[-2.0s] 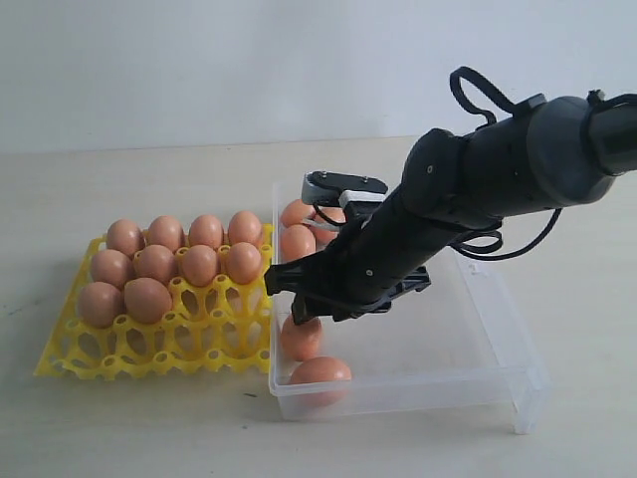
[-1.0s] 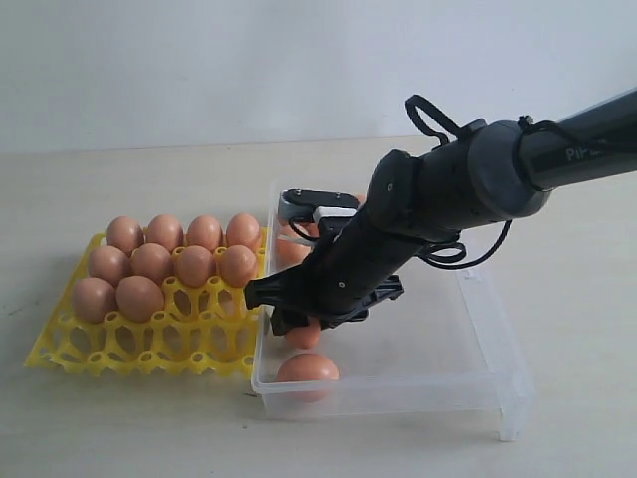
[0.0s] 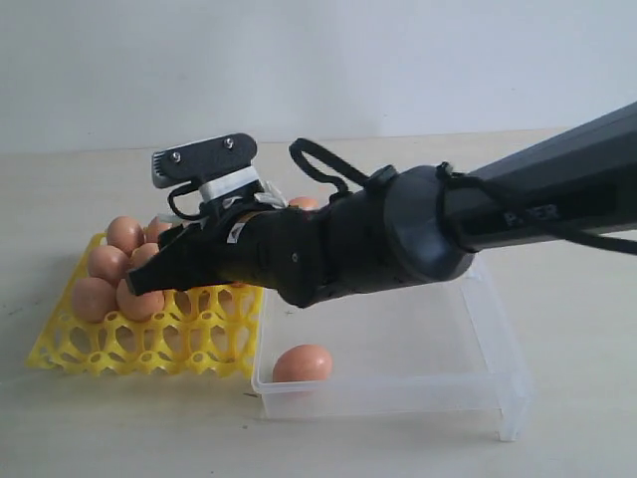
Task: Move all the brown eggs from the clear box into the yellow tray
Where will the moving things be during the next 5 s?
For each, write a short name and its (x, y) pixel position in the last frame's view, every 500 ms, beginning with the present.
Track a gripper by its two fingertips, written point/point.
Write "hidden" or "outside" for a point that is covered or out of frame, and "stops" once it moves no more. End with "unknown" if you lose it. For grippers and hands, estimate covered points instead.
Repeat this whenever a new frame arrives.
brown egg: (303, 367) (296, 351) (290, 348) (290, 348) (290, 348) (290, 348) (290, 348) (291, 351) (296, 361) (302, 368) hidden
robot's right gripper: (163, 251)/(208, 233) (156, 283)/(199, 265) (156, 280)/(199, 263) (150, 272)/(199, 253) (124, 242)/(174, 221) (264, 276)/(302, 268) (268, 317)/(319, 316) (272, 316)/(320, 317) (272, 338)/(318, 339) (273, 367)/(316, 362) (283, 290)/(322, 277)

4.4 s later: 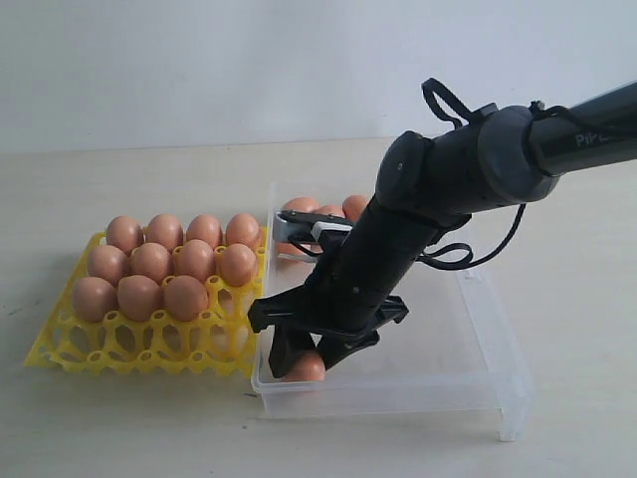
brown egg: (302, 368) hidden hidden hidden hidden hidden hidden hidden hidden (232, 300) (232, 300)
robot's right gripper: (271, 369)/(317, 364) (283, 331)/(322, 318) (255, 176)/(301, 171) (183, 231)/(232, 220) (186, 256)/(232, 243) (192, 275)/(236, 261) (194, 273)/(239, 259) (194, 274)/(239, 260) (202, 267)/(249, 253) (214, 210)/(260, 199) (305, 193)/(315, 190)

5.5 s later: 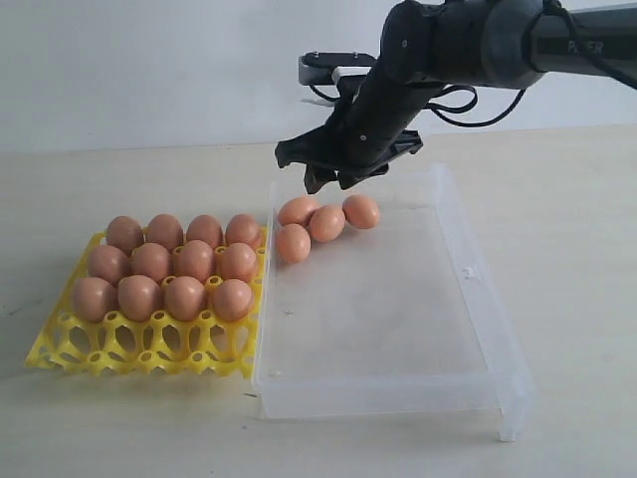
brown egg: (326, 223) (324, 222) (323, 223) (321, 221) (321, 218) (323, 213) (324, 207) stops
brown egg: (360, 211) (360, 211) (362, 211) (358, 208) hidden hidden hidden hidden (377, 196) stops
brown egg: (293, 243) (293, 243) (293, 243) (290, 240) (292, 244) (295, 241) (298, 231) (295, 237) stops
brown egg: (297, 213) (296, 213) (296, 213) (292, 210) (290, 209) (291, 205) stops
clear plastic box: (386, 302) (385, 301) (385, 301) (383, 295) (382, 294) (383, 288) (383, 279) stops
robot's right gripper: (308, 188)/(342, 184) (305, 209)/(338, 214) (313, 217)/(345, 223) (310, 216)/(342, 223) (301, 225)/(344, 234) (301, 218)/(344, 228) (305, 201)/(348, 209) (307, 209)/(348, 215) (307, 194)/(347, 200) (308, 189)/(348, 196) (312, 194)/(344, 201)

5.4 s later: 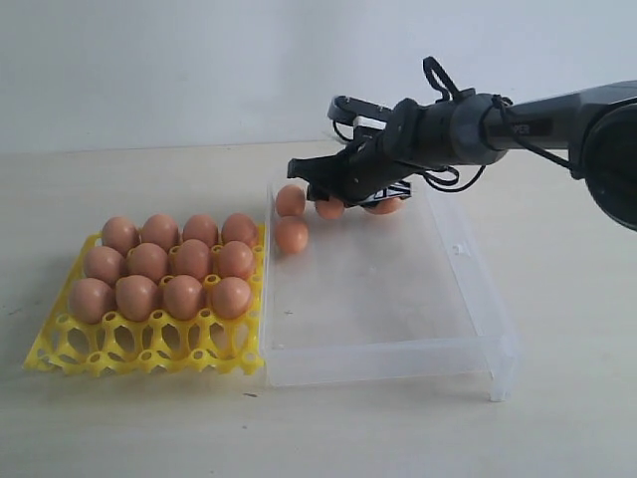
brown egg: (329, 203) hidden hidden (76, 265) (69, 278) (57, 299) (53, 311) (60, 309) (59, 309) (58, 309) hidden
robot's right gripper: (309, 192)/(341, 198) (292, 178)/(329, 178) (138, 183)/(189, 166) (33, 250)/(84, 227) (6, 280)/(53, 248) outside/(43, 277) (12, 327)/(53, 291) (24, 324)/(64, 289) (28, 322)/(68, 287) (24, 323)/(64, 287) (21, 324)/(61, 288)

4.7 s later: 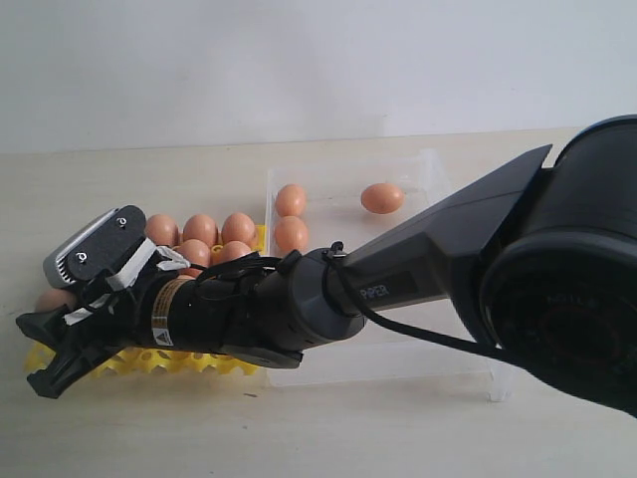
brown egg: (57, 309) hidden hidden (76, 340) stops
brown egg: (382, 198) (382, 198) (382, 198) (382, 198) (382, 198) (382, 198) (382, 198) hidden hidden (381, 208) (382, 212)
brown egg: (291, 235) (291, 235) (291, 235) (291, 235) (291, 235) (291, 235) (291, 235) (291, 244) (292, 253) stops
brown egg: (291, 201) (291, 201) (291, 201) (291, 201) (291, 201) (291, 201) (291, 201) (291, 209) (292, 216) stops
clear plastic box: (381, 277) (381, 277) (381, 277) (381, 277) (381, 277) (381, 277) (381, 277) (384, 289) (386, 301) stops
robot's right gripper: (22, 325)/(62, 289) (20, 319)/(66, 281) (22, 314)/(69, 277) (134, 221)/(164, 204) (330, 182)/(335, 179) (372, 202)/(410, 179) (355, 263)/(384, 251) (380, 384)/(403, 371) (334, 212)/(369, 189) (342, 191)/(381, 178) (348, 195)/(390, 190)

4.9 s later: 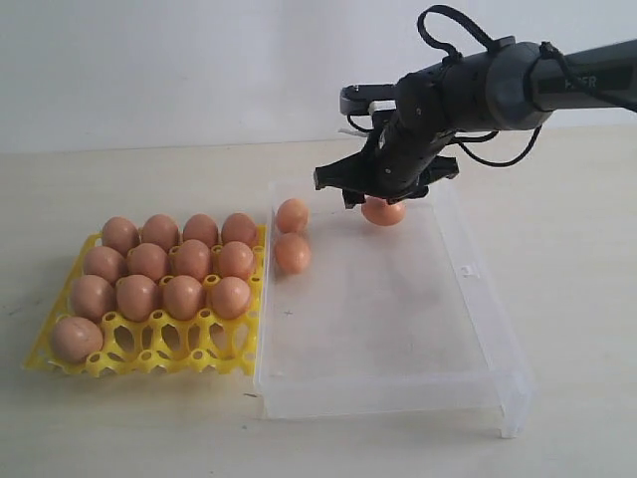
brown egg: (383, 210) (377, 218) (366, 229) (364, 246) (365, 258) (363, 261) (333, 269) (302, 282) (302, 293) (292, 321) (288, 340)
robot's right gripper: (347, 201)/(388, 198) (343, 192)/(379, 176) (341, 207)/(376, 192) (327, 240)/(366, 235) (323, 245)/(362, 241) (338, 220)/(379, 213) (335, 231)/(377, 227) (285, 254)/(327, 247) (285, 264)/(327, 256) (274, 289)/(312, 271) (269, 327)/(309, 309)

